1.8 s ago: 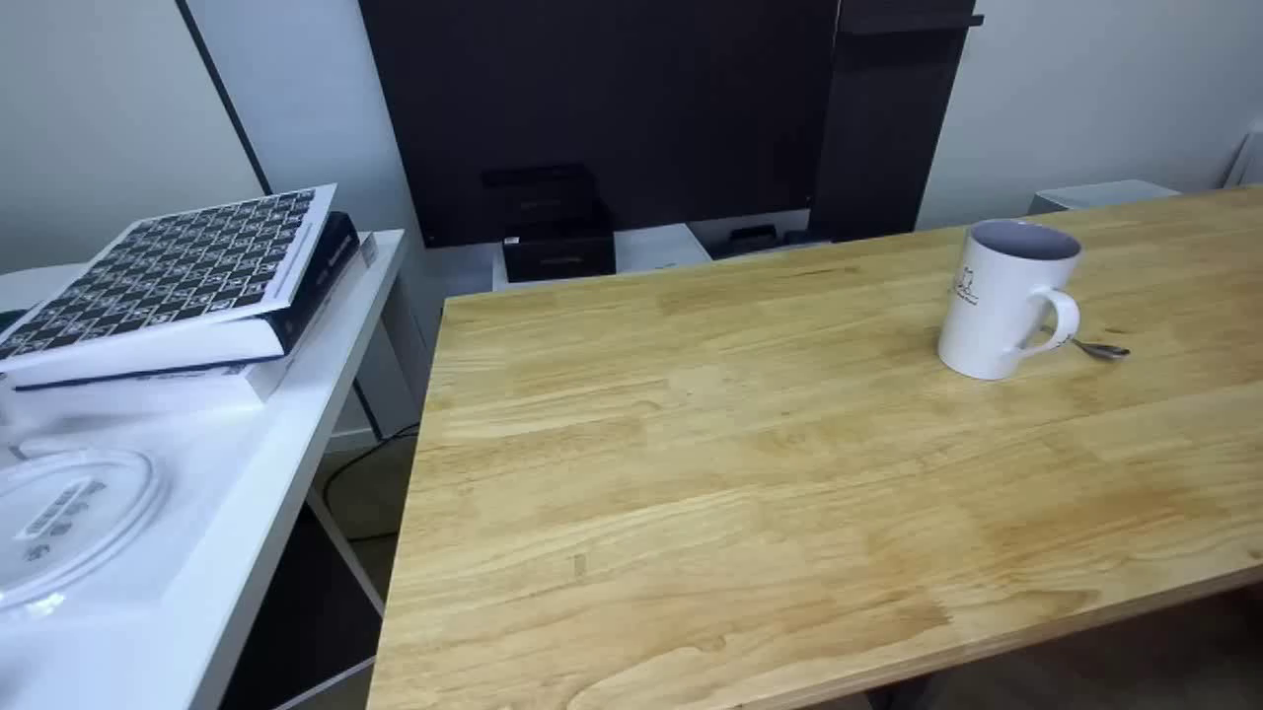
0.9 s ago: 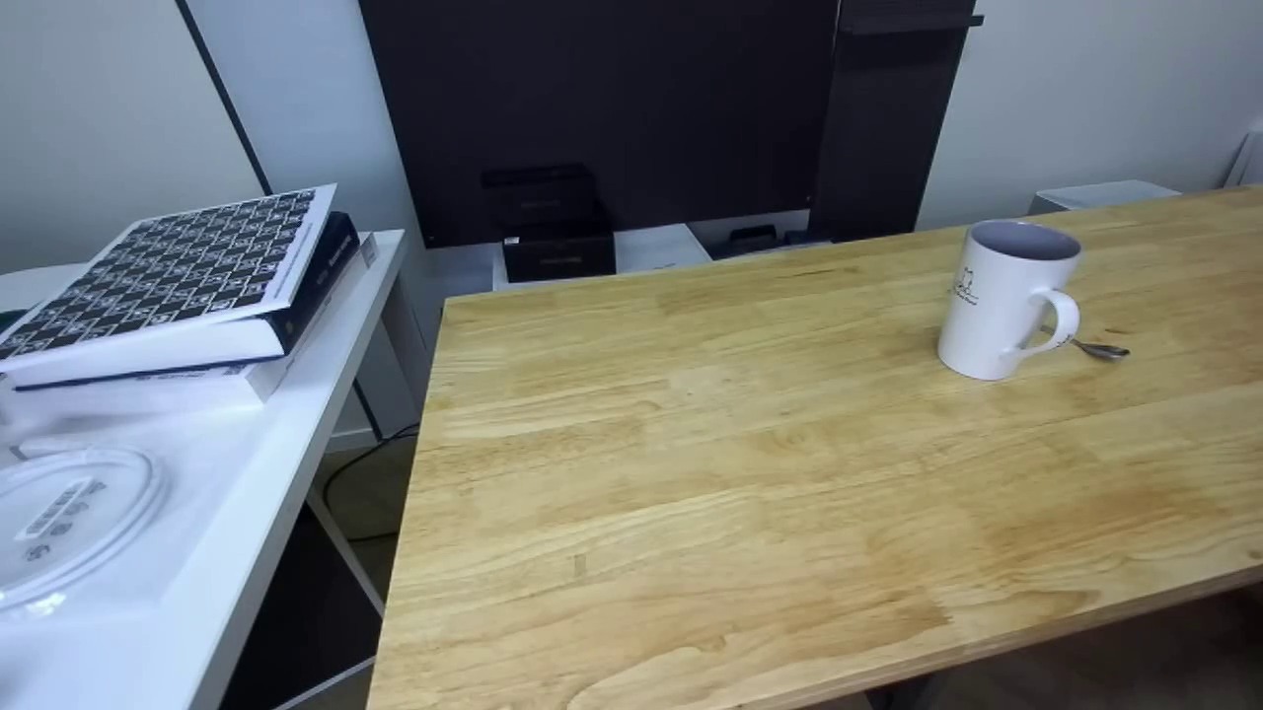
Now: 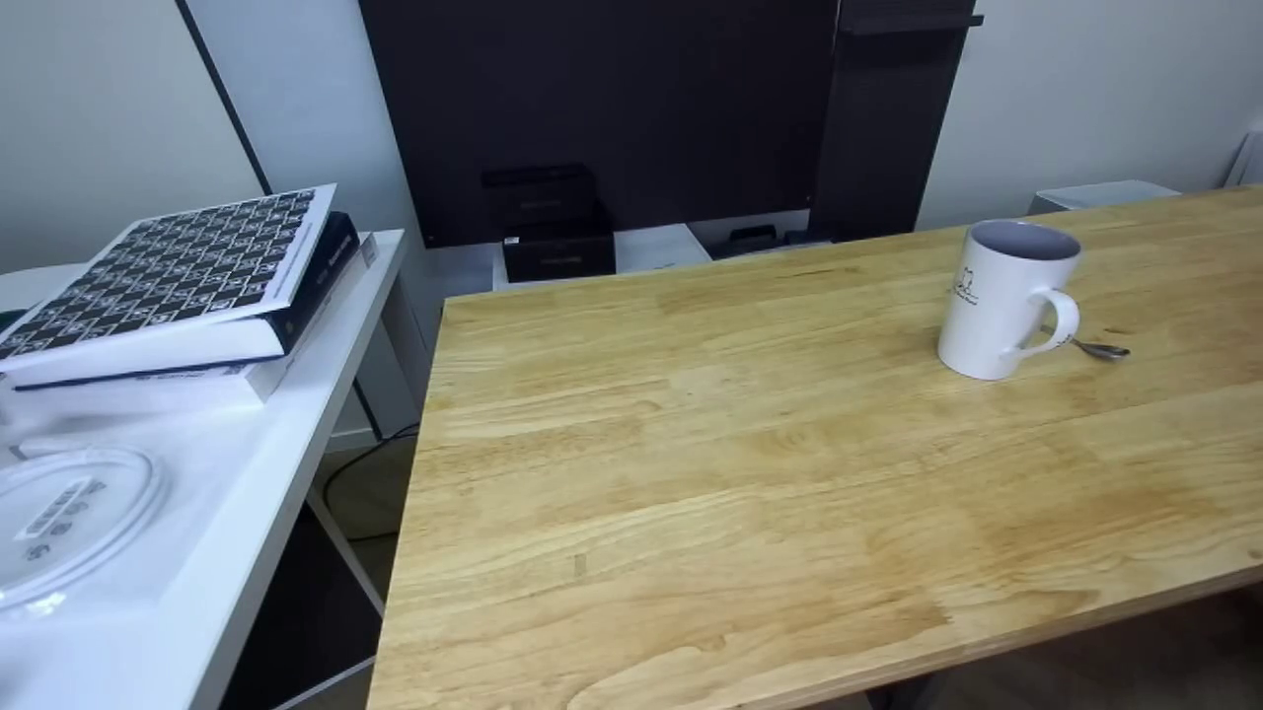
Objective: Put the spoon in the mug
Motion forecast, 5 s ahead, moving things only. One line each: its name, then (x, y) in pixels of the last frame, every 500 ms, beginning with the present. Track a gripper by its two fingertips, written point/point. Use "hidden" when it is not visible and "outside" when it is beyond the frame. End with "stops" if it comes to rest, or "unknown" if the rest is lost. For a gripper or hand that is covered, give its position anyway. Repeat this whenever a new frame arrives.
gripper: outside outside outside/(1247, 123) (1149, 190)/(1100, 200) (1068, 227)/(1022, 240) (1007, 245)/(960, 255) (980, 276)/(932, 285) (987, 300)/(939, 314) (991, 299)/(944, 315) (981, 283)/(934, 299) (967, 286)/(933, 299)

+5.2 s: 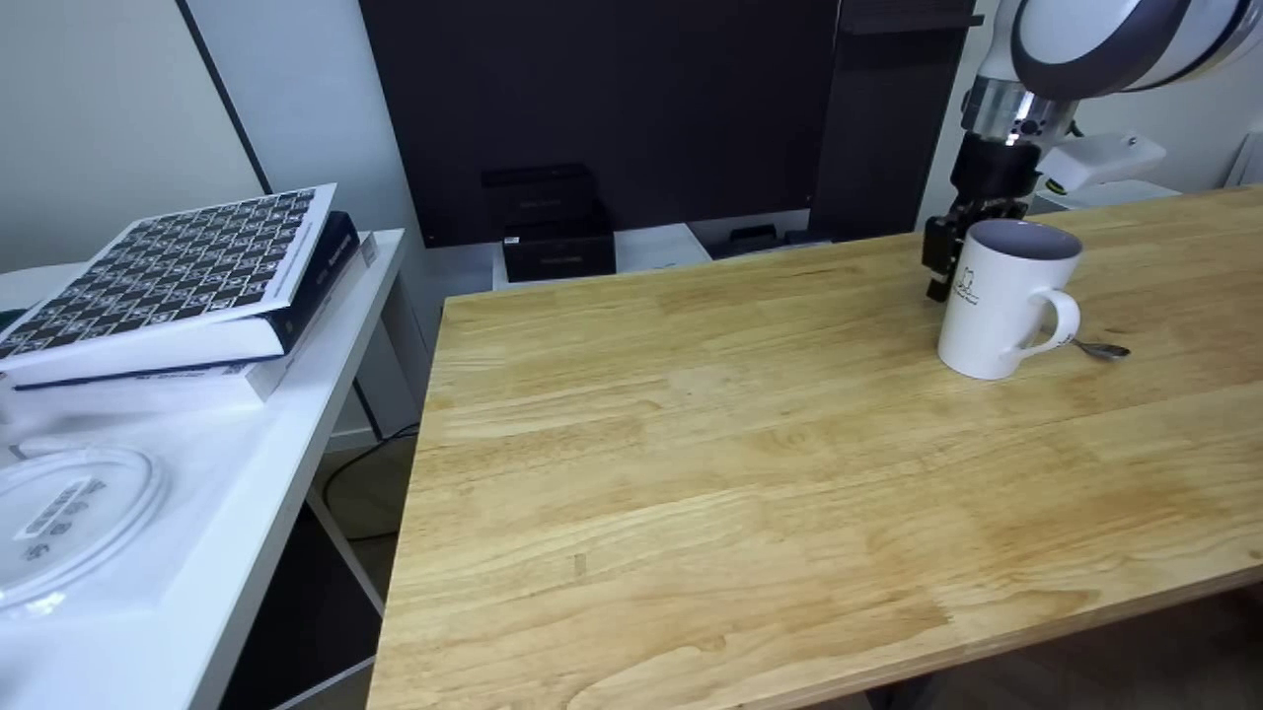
metal spoon with white handle: (1046, 327) (1040, 329) (1066, 310) (1049, 223) (994, 107) (997, 42) (1022, 0) (1070, 0) stops
gripper: (961, 290)/(936, 299) (954, 294)/(946, 297) (979, 279)/(971, 282) (971, 193)/(962, 196) (935, 70)/(925, 70) outside outside outside stops

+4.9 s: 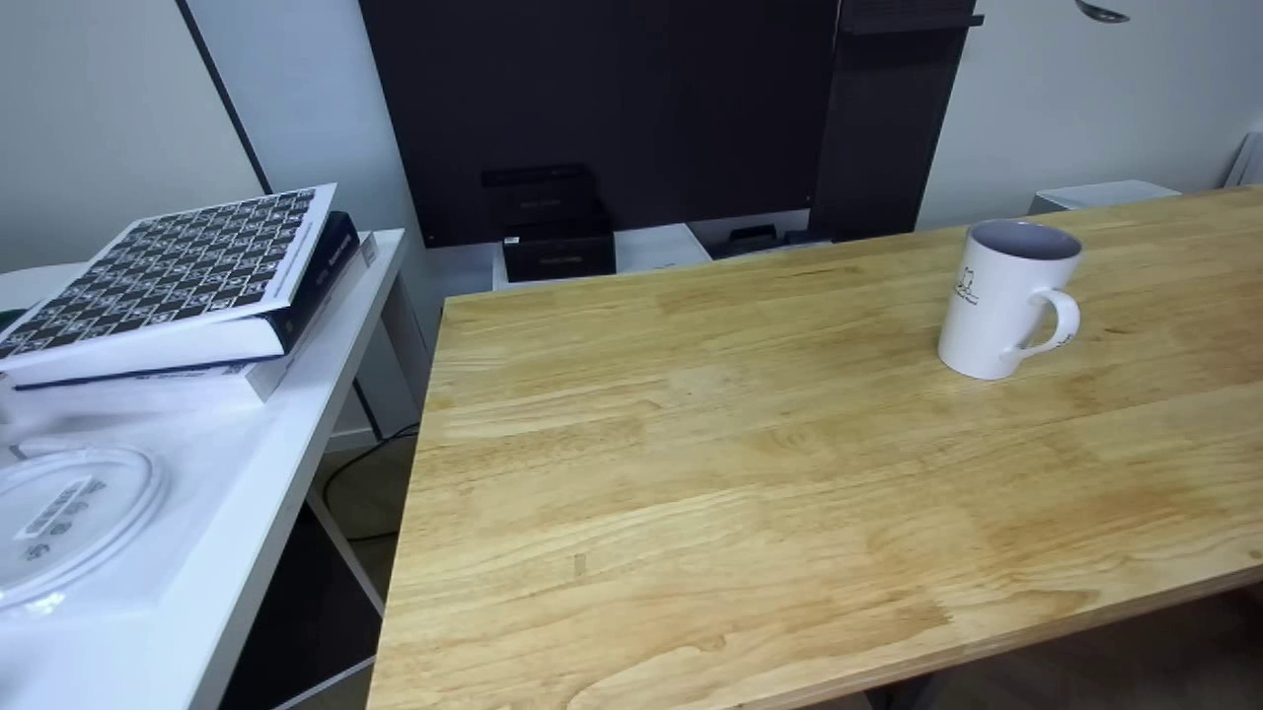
metal spoon with white handle: (1074, 0) (1054, 6) (1034, 12) (1018, 31) (1012, 75) (1021, 106) (1021, 126) (1007, 131) (987, 122) (971, 117) (972, 119)
gripper: outside outside outside outside outside (973, 21)/(962, 20) (985, 58)/(974, 59) (968, 53)/(957, 54) (944, 37)/(933, 37) (935, 24)/(923, 23) (937, 34)/(926, 33)

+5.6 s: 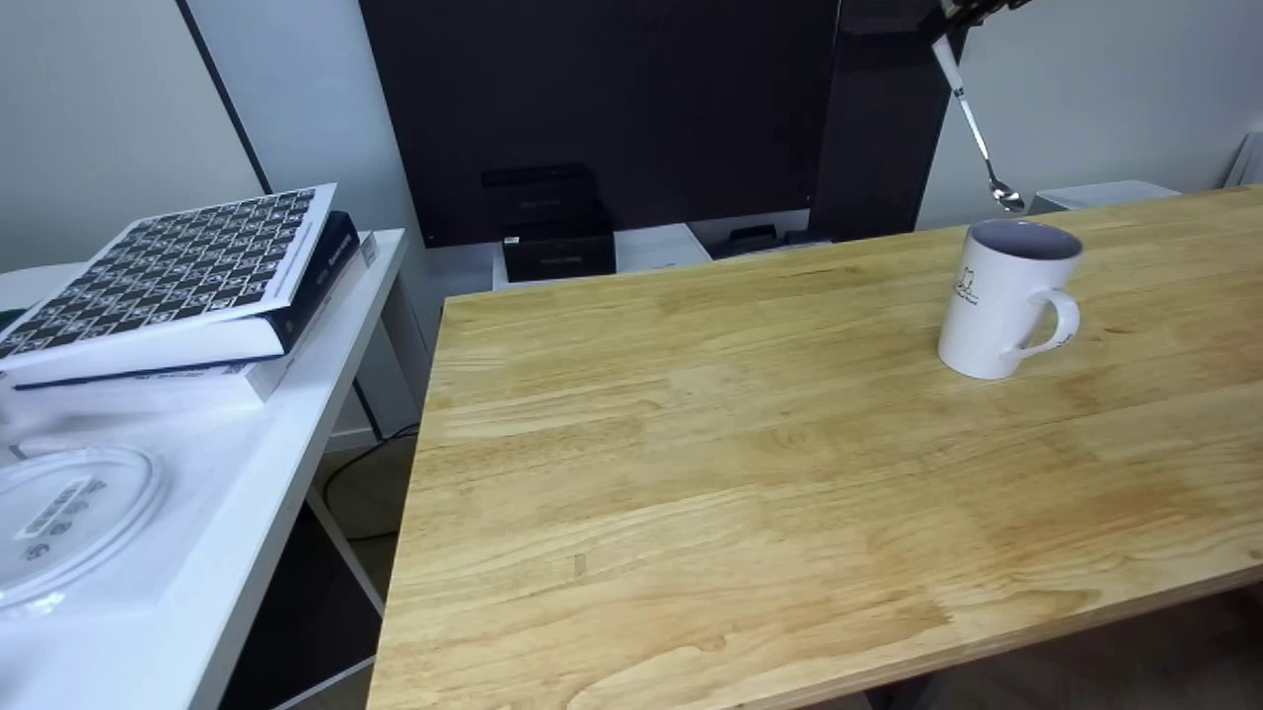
metal spoon with white handle: (973, 122) (977, 102) (975, 99) (978, 123) (981, 148) (983, 169) (983, 177) (984, 178) (983, 173) (982, 176) (981, 209)
gripper: (937, 34)/(926, 33) (943, 14)/(931, 13) (942, 12)/(930, 11) (944, 30)/(933, 30) (947, 57)/(936, 57) (945, 94)/(934, 94) (948, 102)/(936, 102) (952, 104)/(940, 104) (949, 98)/(937, 98) (946, 97)/(934, 97) (960, 130)/(948, 131)

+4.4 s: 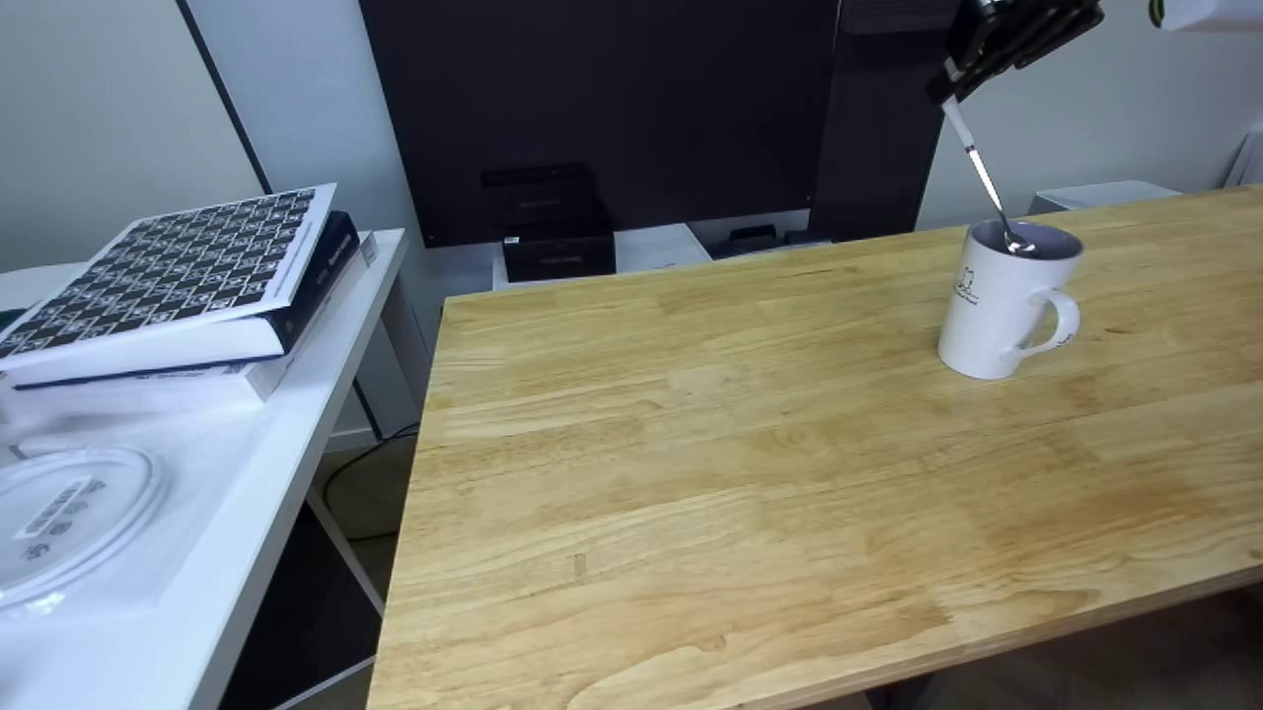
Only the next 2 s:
metal spoon with white handle: (983, 170) (981, 202) (983, 236) (985, 254) (986, 259)
gripper: (946, 94)/(934, 94) (957, 125)/(945, 126) (965, 148)/(953, 149) (984, 126)/(937, 129) (1019, 94)/(950, 89)

